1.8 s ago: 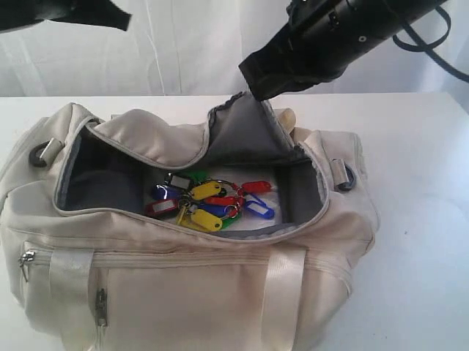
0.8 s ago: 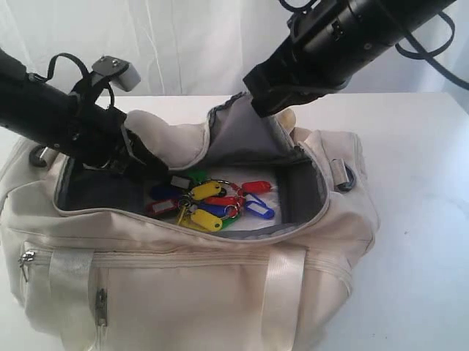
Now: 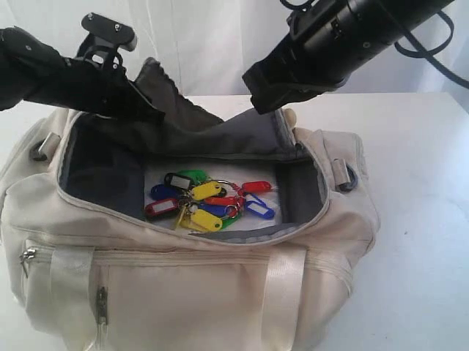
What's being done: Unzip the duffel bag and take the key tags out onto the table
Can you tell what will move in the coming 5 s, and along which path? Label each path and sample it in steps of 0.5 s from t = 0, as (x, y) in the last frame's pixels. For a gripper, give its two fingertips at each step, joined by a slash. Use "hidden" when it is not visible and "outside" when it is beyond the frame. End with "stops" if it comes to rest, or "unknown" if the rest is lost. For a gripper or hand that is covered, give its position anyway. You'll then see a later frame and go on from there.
ring of colourful key tags: (209, 202) (209, 202) (209, 202) (209, 202) (212, 202) (231, 191) (262, 153) (322, 112) (394, 133) (420, 177) (409, 218)
robot's left gripper: (151, 103)/(153, 104) (114, 101)/(116, 100) (39, 50)/(41, 51) (32, 187)/(34, 188) (40, 181)/(42, 181) (43, 178)/(45, 178) stops
robot's right gripper: (255, 107)/(256, 107) (256, 108)/(256, 108) (246, 117)/(247, 117) (218, 177)/(242, 159) (227, 199)/(245, 183) (240, 182)/(249, 174) (246, 99)/(257, 90) (315, 40)/(330, 29) (421, 56)/(439, 46) (434, 123)/(450, 115) (400, 187)/(413, 180)

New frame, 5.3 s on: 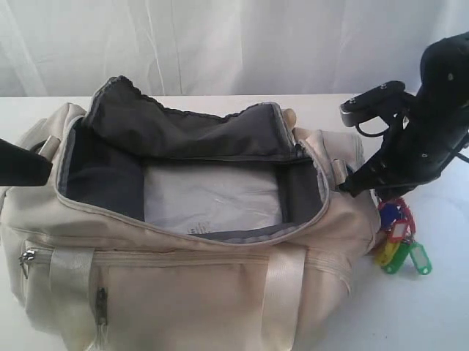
ring of colourful key tags: (399, 235) (399, 247) (413, 257) (391, 256) stops
robot's left gripper: (46, 174)/(48, 175) (46, 172)/(48, 173) (47, 172)/(49, 172) (47, 171)/(49, 171) (47, 170)/(50, 170) (45, 149)/(47, 149) (35, 115)/(37, 116) outside outside outside outside
robot's right gripper: (381, 197)/(394, 192) (390, 205)/(403, 203) (367, 225)/(379, 227) (332, 217)/(354, 224) (431, 165)/(440, 165) outside outside stops

